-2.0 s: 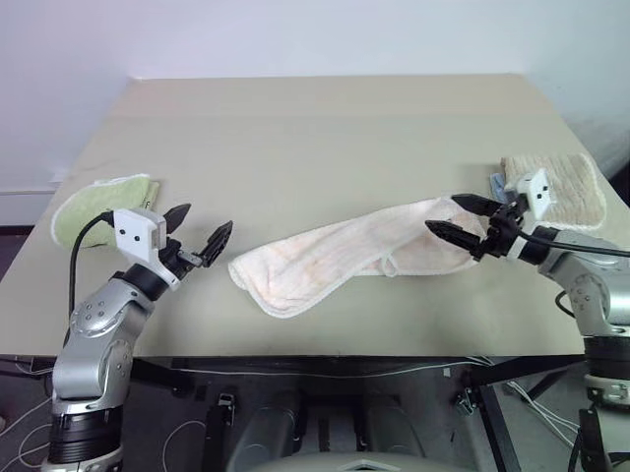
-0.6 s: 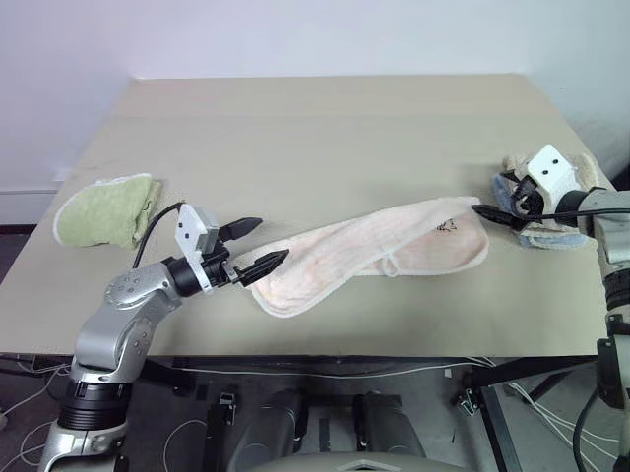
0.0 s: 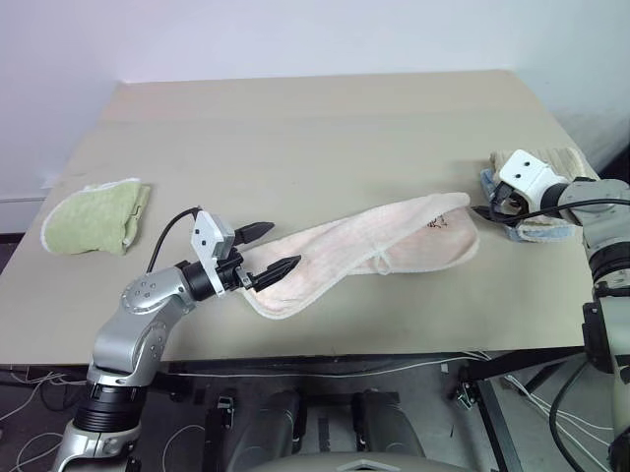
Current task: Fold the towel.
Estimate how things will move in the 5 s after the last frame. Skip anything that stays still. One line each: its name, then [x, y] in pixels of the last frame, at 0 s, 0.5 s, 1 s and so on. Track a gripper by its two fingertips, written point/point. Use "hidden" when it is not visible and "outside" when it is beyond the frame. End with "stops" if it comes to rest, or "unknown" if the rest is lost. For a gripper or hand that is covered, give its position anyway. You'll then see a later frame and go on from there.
pale pink towel: [354, 248] [354, 248] [352, 248] [351, 247] [352, 245] [350, 232] [331, 202] [335, 199] [335, 199] [336, 199] [344, 192]
left gripper: [275, 224]/[301, 256] [271, 225]/[300, 254] [266, 227]/[297, 256] [261, 226]/[292, 255] [250, 188]/[283, 223] [260, 224]/[283, 263] [272, 273]/[294, 310] [286, 262]/[306, 303] [302, 269]/[315, 309] [307, 274]/[313, 289] [282, 235]/[285, 238]
right gripper: [492, 187]/[471, 206] [475, 194]/[459, 207] [462, 194]/[449, 204] [454, 194]/[452, 198] [441, 175]/[439, 181] [426, 117]/[424, 125] [421, 50]/[418, 60] [423, 47]/[419, 58] [430, 46]/[426, 57] [435, 54]/[431, 64] [436, 62]/[433, 71]

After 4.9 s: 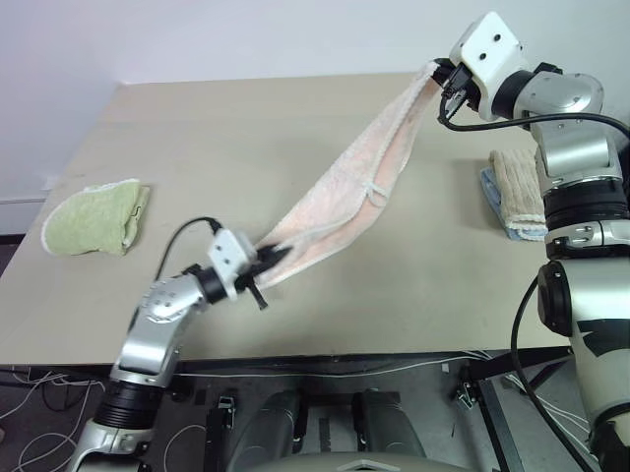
pale pink towel: [346, 192] [324, 195] [315, 143] [311, 114] [311, 169] [319, 220] [323, 256] [320, 275] [321, 278] [321, 272] [322, 271]
left gripper: [289, 246]/[292, 249] [233, 163]/[236, 167] [194, 91]/[197, 95] [174, 62]/[178, 66] [190, 141]/[193, 145] [188, 217]/[190, 220] [183, 265]/[185, 268] [172, 282]/[174, 286] [180, 262]/[182, 265] [196, 244]/[198, 247] [191, 218]/[201, 232]
right gripper: [435, 61]/[432, 71] [444, 65]/[440, 75] [462, 59]/[458, 67] [471, 66]/[468, 73] [472, 146]/[470, 152] [487, 219]/[485, 227] [499, 273]/[496, 281] [502, 303]/[499, 311] [483, 268]/[479, 276] [467, 251]/[463, 258] [474, 237]/[463, 251]

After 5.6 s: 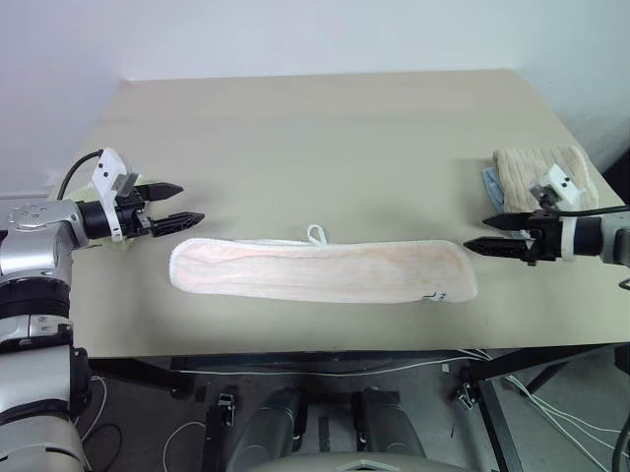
pale pink towel: [323, 270] [322, 270] [320, 270] [318, 271] [314, 272] [332, 274] [393, 282] [382, 282] [371, 282] [361, 282] [358, 282]
left gripper: [184, 188]/[205, 215] [244, 200]/[262, 232] [282, 227]/[299, 259] [291, 241]/[308, 275] [294, 252]/[311, 287] [295, 262]/[310, 299] [295, 258]/[311, 294] [295, 258]/[310, 294] [294, 258]/[309, 294] [294, 259]/[309, 295] [293, 261]/[307, 299]
right gripper: [482, 221]/[463, 244] [490, 261]/[486, 265] [475, 284]/[481, 300] [450, 284]/[455, 300] [441, 282]/[446, 296] [457, 291]/[461, 295] [522, 303]/[525, 306] [486, 294]/[487, 297] [450, 285]/[448, 288] [419, 282]/[416, 291] [405, 278]/[402, 302]

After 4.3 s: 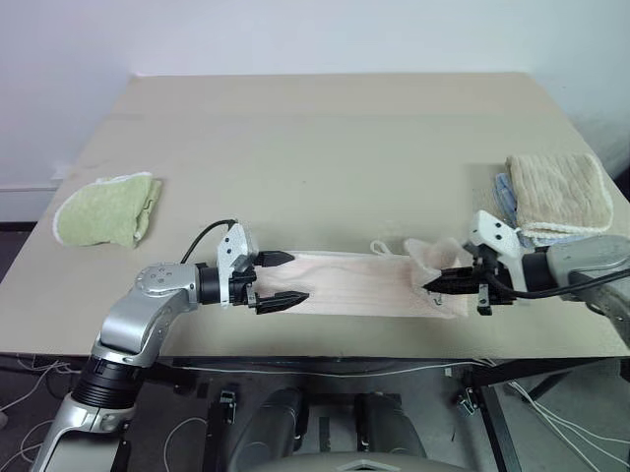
pale pink towel: [362, 282] [360, 282] [357, 282] [357, 282] [356, 282] [353, 282] [349, 281] stops
left gripper: [294, 258]/[310, 294] [293, 260]/[308, 297] [292, 247]/[307, 283] [337, 221]/[347, 240] [401, 245]/[403, 249] [410, 272]/[413, 276] [382, 280]/[386, 284] [300, 264]/[316, 270] [218, 248]/[245, 256] [237, 290]/[245, 290] [244, 297]/[251, 292]
right gripper: [425, 284]/[422, 287] [410, 280]/[408, 298] [403, 262]/[398, 290] [415, 234]/[409, 249] [417, 238]/[415, 242] [405, 248]/[403, 252] [391, 254]/[388, 260] [380, 243]/[373, 264] [370, 232]/[358, 267] [360, 233]/[349, 270] [359, 235]/[346, 271]

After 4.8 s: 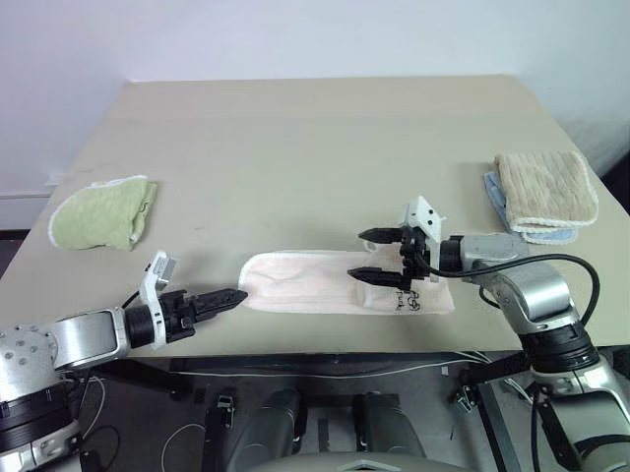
left gripper: [242, 296]/[248, 293] [246, 299]/[256, 289] [250, 303]/[264, 285] [248, 300]/[262, 281] [242, 284]/[248, 278] [249, 276]/[254, 271] [242, 291]/[251, 281] [233, 303]/[246, 282] [256, 305]/[270, 278] [262, 302]/[274, 278] [263, 292]/[270, 276]
right gripper: [358, 235]/[346, 271] [359, 236]/[346, 271] [360, 237]/[345, 271] [361, 238]/[345, 271] [363, 238]/[348, 272] [364, 238]/[349, 273] [365, 240]/[349, 274] [363, 242]/[348, 276] [367, 241]/[353, 276] [374, 239]/[362, 278] [379, 239]/[369, 280]

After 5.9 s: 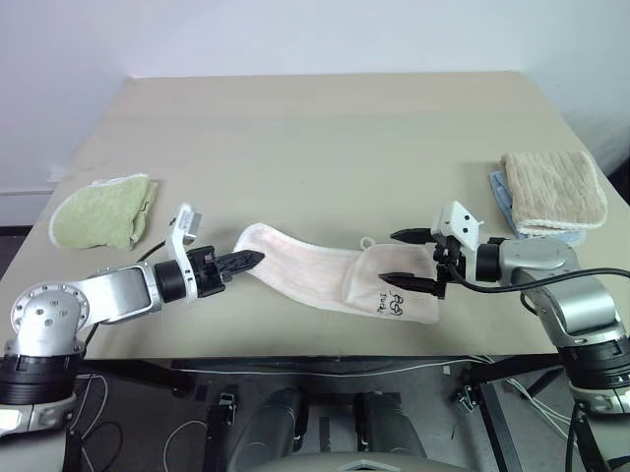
pale pink towel: [345, 277] [366, 275] [371, 266] [368, 262] [378, 276] [384, 278] [388, 278] [392, 277] stops
left gripper: [262, 259]/[265, 255] [326, 236]/[329, 234] [360, 214]/[362, 212] [346, 205]/[348, 203] [379, 259]/[382, 257] [406, 280]/[408, 278] [420, 284]/[423, 287] [427, 270]/[439, 293] [430, 224]/[447, 257] [402, 225]/[411, 241] [380, 226]/[382, 229]
right gripper: [390, 235]/[378, 275] [413, 226]/[396, 263] [436, 231]/[414, 266] [448, 239]/[424, 274] [463, 244]/[440, 278] [490, 230]/[460, 263] [494, 234]/[463, 266] [490, 240]/[460, 272] [487, 217]/[456, 244] [431, 221]/[416, 235] [387, 224]/[384, 228]

